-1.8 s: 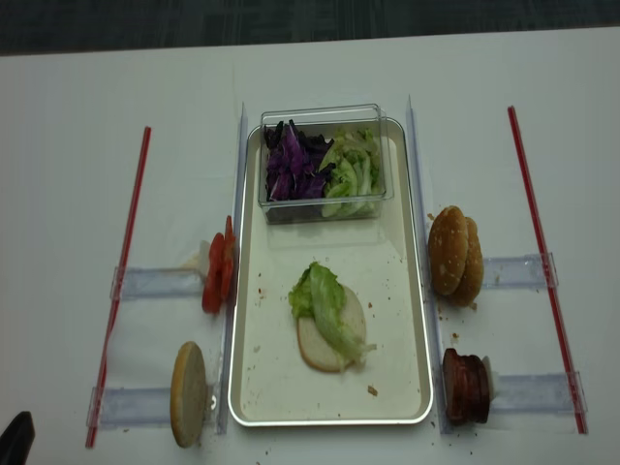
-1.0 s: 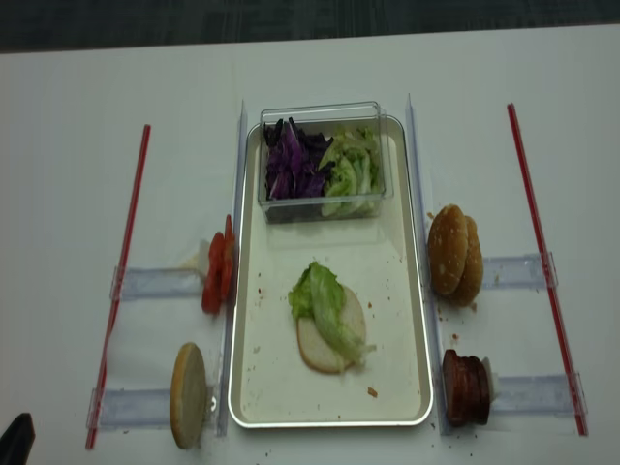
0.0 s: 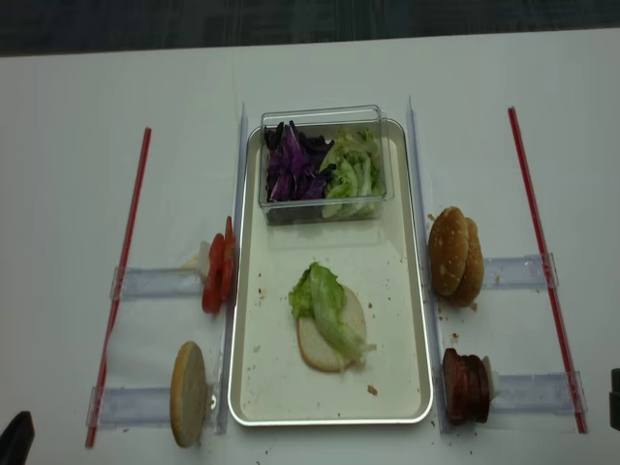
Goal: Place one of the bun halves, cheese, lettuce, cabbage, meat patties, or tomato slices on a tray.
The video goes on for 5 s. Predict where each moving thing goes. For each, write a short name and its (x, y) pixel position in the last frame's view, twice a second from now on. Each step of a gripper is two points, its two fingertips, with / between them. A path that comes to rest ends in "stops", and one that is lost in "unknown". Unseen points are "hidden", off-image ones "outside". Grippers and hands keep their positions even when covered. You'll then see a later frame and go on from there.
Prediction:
right gripper: outside (601, 426)/(618, 428) (588, 416)/(609, 418) (575, 402)/(599, 404) (558, 385)/(584, 386) (518, 383)/(544, 383) (461, 390)/(489, 387) (429, 363)/(457, 360) (436, 374)/(462, 372) (448, 379)/(463, 378) (451, 373)/(463, 373)

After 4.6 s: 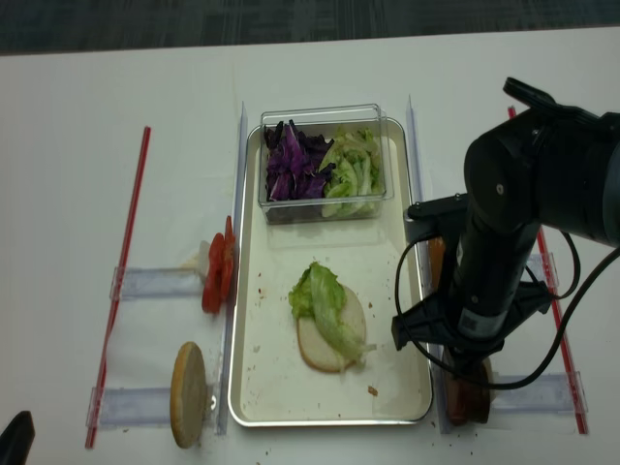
round reddish meat slice: (454, 386) (455, 382) (455, 377) (454, 369) (452, 358) (443, 319) (423, 291) (394, 280) (358, 274) (328, 275) (318, 295)
right gripper: (450, 378)/(462, 378) (451, 371)/(463, 371) (452, 364)/(464, 364) (452, 355)/(463, 355) (450, 344)/(462, 344) (442, 309)/(453, 309) (421, 284)/(432, 285) (392, 272)/(402, 275) (359, 265)/(369, 269) (331, 263)/(340, 268) (322, 282)/(331, 287)

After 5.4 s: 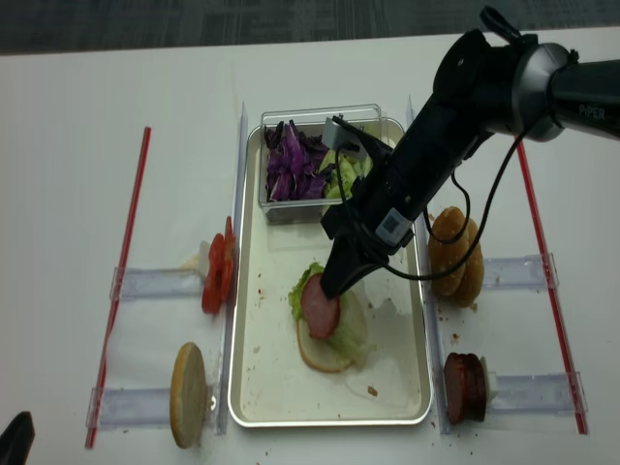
round reddish meat slice: (321, 306) (324, 323) (326, 324) stops
right gripper: (324, 292)/(332, 296) (327, 308)/(336, 313) (330, 311)/(345, 313) (334, 313)/(355, 314) (344, 293)/(368, 291) (354, 259)/(379, 255) (372, 225)/(397, 220) (398, 216)/(425, 209) (420, 204)/(448, 197) (466, 186)/(497, 180) (500, 184)/(538, 179)

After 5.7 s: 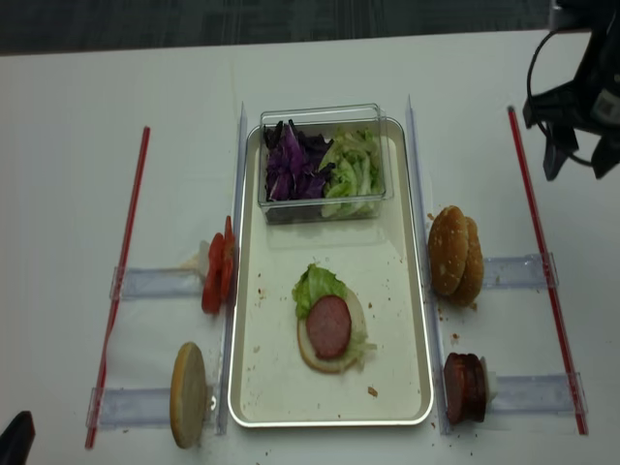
right gripper: (549, 180)/(599, 178) (571, 245)/(618, 241) (574, 303)/(618, 302) (578, 361)/(618, 363) (592, 376)/(618, 380) (610, 368)/(618, 372) outside outside outside outside outside

